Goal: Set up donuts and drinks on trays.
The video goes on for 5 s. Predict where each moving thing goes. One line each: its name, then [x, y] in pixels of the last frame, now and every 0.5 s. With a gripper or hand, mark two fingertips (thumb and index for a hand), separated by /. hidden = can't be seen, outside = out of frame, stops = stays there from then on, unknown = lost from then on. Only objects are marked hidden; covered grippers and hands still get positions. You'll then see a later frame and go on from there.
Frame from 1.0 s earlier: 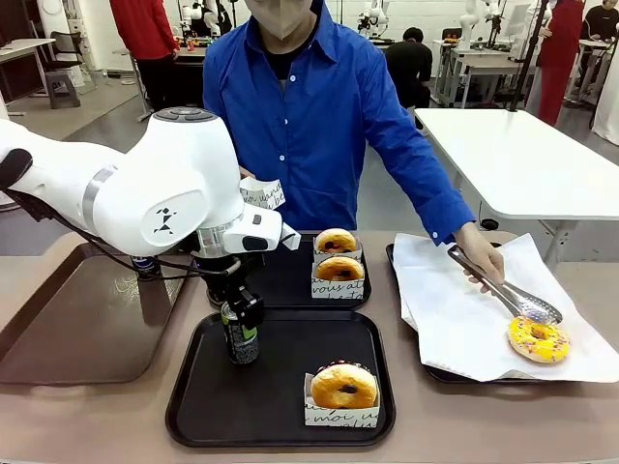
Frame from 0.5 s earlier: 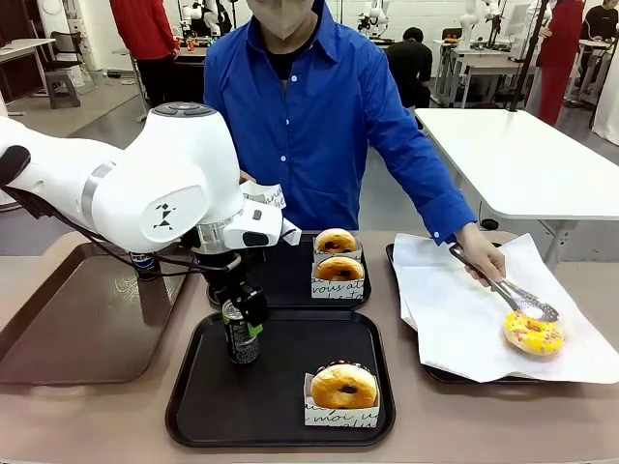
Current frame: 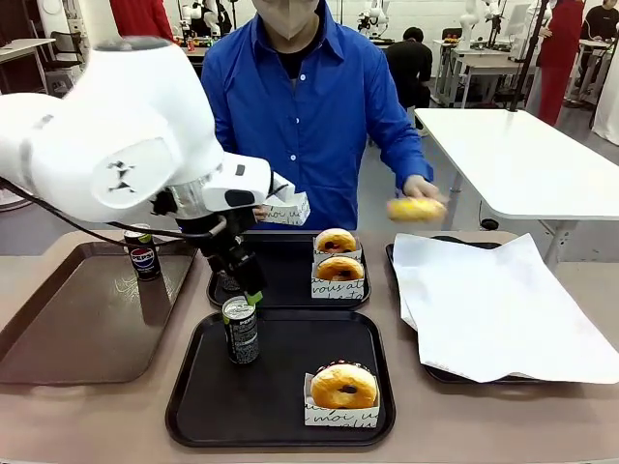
yellow sprinkled donut: [416, 209] [299, 168] [285, 183] [317, 215] [335, 329] stops
white printed paper donut holder: [285, 209] [286, 200] [285, 197] [322, 236] [337, 340] stops
metal tongs: [420, 197] [344, 166] [332, 170] [392, 161] [400, 168] [382, 167] [365, 165] [359, 164] [367, 169] [375, 173] [377, 175]
hand on the left: [274, 196]/[267, 211] [268, 184]/[271, 198] [265, 182]/[269, 195] [297, 218]/[298, 237] [309, 315]/[303, 346] outside outside outside outside outside outside
hand on the right: [414, 196]/[435, 200] [354, 166]/[351, 181] [342, 162]/[336, 178] [375, 169]/[380, 180] [379, 170]/[385, 182] [362, 171]/[367, 182] [347, 171]/[350, 182] [341, 171]/[345, 181] [350, 173]/[353, 185] [359, 175]/[361, 189] [361, 177]/[363, 189]
robot's left gripper: [256, 301]/[225, 272] [209, 316]/[177, 283] [203, 318]/[171, 285] [201, 301]/[167, 272] [116, 200]/[69, 204] [5, 209]/outside [3, 208]/outside [6, 207]/outside [3, 195]/outside outside outside

